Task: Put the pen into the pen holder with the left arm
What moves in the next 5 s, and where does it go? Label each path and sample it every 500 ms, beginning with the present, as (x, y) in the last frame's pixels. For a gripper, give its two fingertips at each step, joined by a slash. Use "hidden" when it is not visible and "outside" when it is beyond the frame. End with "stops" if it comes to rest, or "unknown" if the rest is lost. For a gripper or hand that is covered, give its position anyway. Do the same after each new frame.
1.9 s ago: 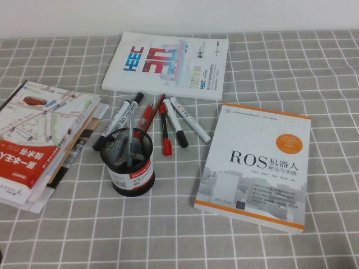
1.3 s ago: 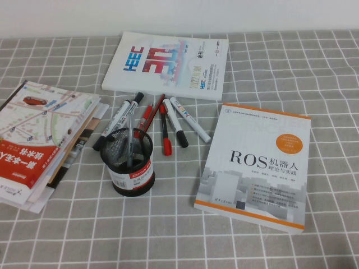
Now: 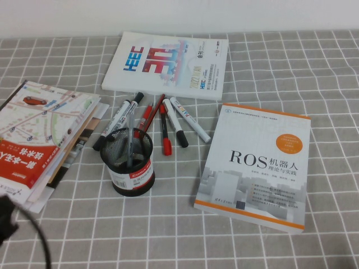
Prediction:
white marker with black cap: (112, 126) (112, 126) (112, 126) (112, 126) (112, 126) (110, 124) (104, 99) (95, 57) (87, 16) hidden hidden
robot's left gripper: (5, 207)/(5, 207) (39, 116)/(39, 116) (77, 92)/(77, 92) (104, 98)/(104, 98) (114, 108)/(115, 108) (106, 114)/(116, 117) (108, 119)/(116, 122) (109, 107)/(114, 109) outside/(98, 2) (44, 10)/(52, 13) outside/(7, 70)

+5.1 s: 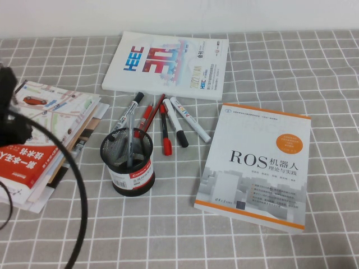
white marker with black cap: hidden hidden (129, 115) (137, 127) (135, 142) (132, 144) stops
robot's left gripper: outside/(5, 74) (72, 89)/(79, 91) (127, 109)/(132, 111) (136, 124)/(141, 126) (128, 130)/(139, 134) (119, 119)/(127, 122) (47, 94)/(48, 95) outside (6, 196)/(6, 196) outside outside

